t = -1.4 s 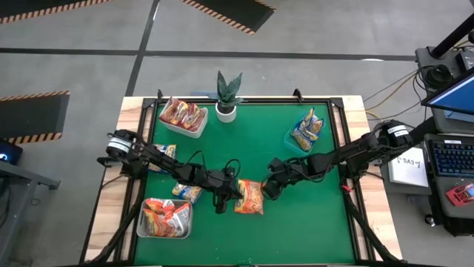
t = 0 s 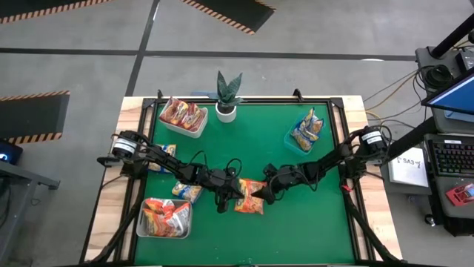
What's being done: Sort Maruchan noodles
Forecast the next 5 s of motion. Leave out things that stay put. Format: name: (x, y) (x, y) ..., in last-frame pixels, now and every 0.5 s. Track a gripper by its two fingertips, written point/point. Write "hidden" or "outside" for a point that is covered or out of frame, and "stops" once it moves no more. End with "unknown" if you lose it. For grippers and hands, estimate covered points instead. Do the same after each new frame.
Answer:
robot's left gripper: (243, 197)/(243, 197) (244, 196)/(244, 196) (244, 188)/(244, 188) (242, 172)/(242, 181) (244, 177)/(244, 191) (237, 187)/(237, 195) (235, 199)/(235, 201) (240, 203)/(239, 204) (239, 202)/(239, 204) (238, 202)/(238, 204) (236, 185)/(235, 187)
robot's right gripper: (251, 195)/(254, 187) (251, 192)/(252, 188) (249, 189)/(249, 189) (250, 186)/(250, 186) (250, 185)/(250, 185) (259, 175)/(259, 175) (256, 184)/(261, 178) (248, 186)/(253, 178) (241, 190)/(243, 183) stops

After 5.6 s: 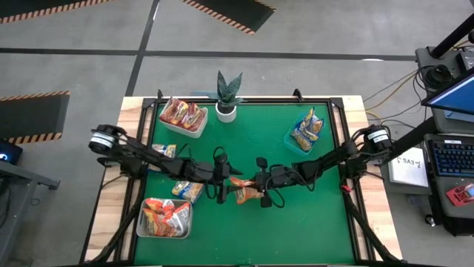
orange noodle packet: (247, 191) (246, 191) (248, 188) (246, 195) (214, 203) (184, 225) (171, 226) (172, 221) stops
robot's left gripper: (242, 175)/(242, 187) (244, 180)/(244, 185) (243, 181)/(243, 182) (238, 188)/(238, 188) (214, 191)/(214, 192) (181, 224)/(181, 225) (172, 222)/(172, 223) (169, 213)/(169, 214) (169, 208)/(169, 217) stops
robot's right gripper: (243, 185)/(243, 184) (243, 185)/(243, 184) (251, 183)/(250, 172) (261, 163)/(261, 149) (259, 155)/(260, 142) stops

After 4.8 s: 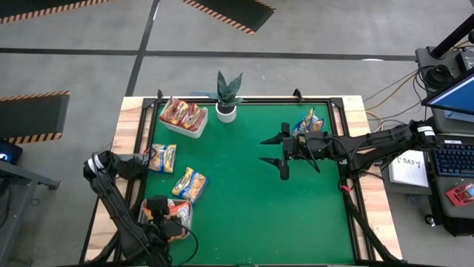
orange noodle packet: (171, 222) (172, 221) (173, 219) (173, 217) (173, 216) (173, 216) (173, 216) (173, 216) (173, 213) (171, 205) (171, 201)
grey bin of orange packets: (165, 219) (166, 218) (167, 216) (167, 215) (167, 214) (167, 214) (167, 214) (167, 214) (167, 210) (167, 203) (167, 198)
blue noodle packet: (190, 185) (190, 185) (190, 184) (190, 184) (190, 183) (190, 183) (190, 183) (190, 183) (191, 181) (192, 176) (192, 172)
robot's left gripper: (168, 211)/(169, 221) (171, 207)/(172, 218) (175, 203)/(176, 213) (173, 199)/(175, 208) (173, 199)/(175, 208) (180, 199)/(183, 209) (181, 202)/(182, 213) (178, 241)/(178, 241) (163, 230)/(163, 230) (165, 219)/(165, 219) (165, 214)/(165, 214)
robot's right gripper: (260, 157)/(260, 144) (260, 164)/(259, 152) (236, 186)/(234, 180) (210, 196)/(209, 195) (214, 193)/(214, 193) (225, 187)/(225, 187) (245, 182)/(245, 182) (255, 183)/(255, 183) (257, 182)/(257, 182) (254, 183)/(254, 183) (225, 178)/(225, 177)

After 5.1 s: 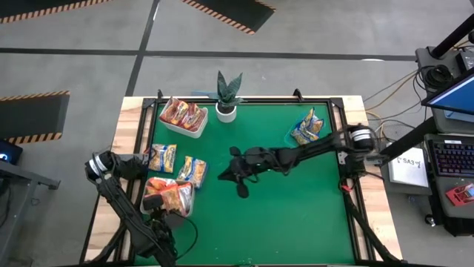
orange noodle packet: (171, 201) (173, 198) (173, 196) (174, 192) (173, 190) stops
grey bin of orange packets: (167, 198) (169, 196) (169, 194) (170, 192) (171, 189) stops
blue noodle packet: (193, 172) (193, 170) (193, 168) (193, 166) (194, 164) (194, 162) (194, 163) (195, 163) (195, 163) (195, 163) (201, 164)
robot's left gripper: (165, 214)/(165, 214) (168, 212)/(168, 212) (167, 210)/(167, 210) (168, 203)/(168, 203) (167, 196)/(167, 196) (169, 202)/(169, 202) (190, 204)/(191, 206) (209, 185)/(210, 187) (212, 164)/(212, 166) (210, 144)/(211, 147) (201, 134)/(202, 136)
robot's right gripper: (219, 177)/(219, 177) (207, 181)/(207, 180) (205, 179)/(205, 179) (191, 180)/(191, 180) (191, 184)/(191, 183) (192, 186)/(192, 185) (204, 179)/(204, 178) (227, 171)/(227, 170) (226, 163)/(226, 162) (206, 148)/(206, 148) (199, 155)/(199, 155)

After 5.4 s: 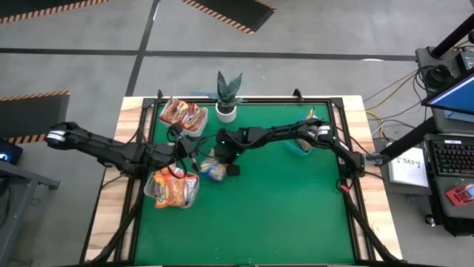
blue noodle packet: (215, 165) (247, 180) (248, 180) (246, 180) (244, 179) (243, 179) (242, 179) (262, 162) (286, 141) (301, 130) (302, 133)
robot's left gripper: (206, 136)/(207, 138) (226, 166)/(226, 168) (239, 184)/(239, 186) (237, 185)/(237, 187) (234, 185)/(233, 187) (235, 185)/(235, 187) (235, 185)/(235, 186) (233, 176)/(232, 178) (225, 164)/(224, 167) (220, 159)/(220, 161) (220, 159)/(220, 162)
robot's right gripper: (221, 162)/(221, 162) (257, 167)/(257, 167) (271, 176)/(271, 176) (265, 175)/(270, 170) (252, 175)/(260, 168) (243, 179)/(248, 173) (245, 176)/(246, 175) (252, 166)/(252, 166) (291, 135)/(292, 134) (303, 134)/(304, 133) (300, 140)/(300, 139)

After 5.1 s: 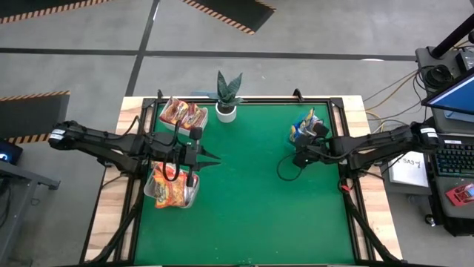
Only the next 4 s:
robot's left gripper: (220, 159)/(220, 162) (220, 156)/(220, 158) (212, 136)/(213, 138) (191, 137)/(192, 139) (169, 145)/(170, 146) (169, 146)/(171, 147) (184, 149)/(185, 150) (166, 144)/(168, 146) (169, 146)/(171, 147)
robot's right gripper: (299, 140)/(300, 139) (298, 142)/(302, 136) (292, 136)/(298, 129) (282, 130)/(284, 127) (279, 128)/(279, 128) stops

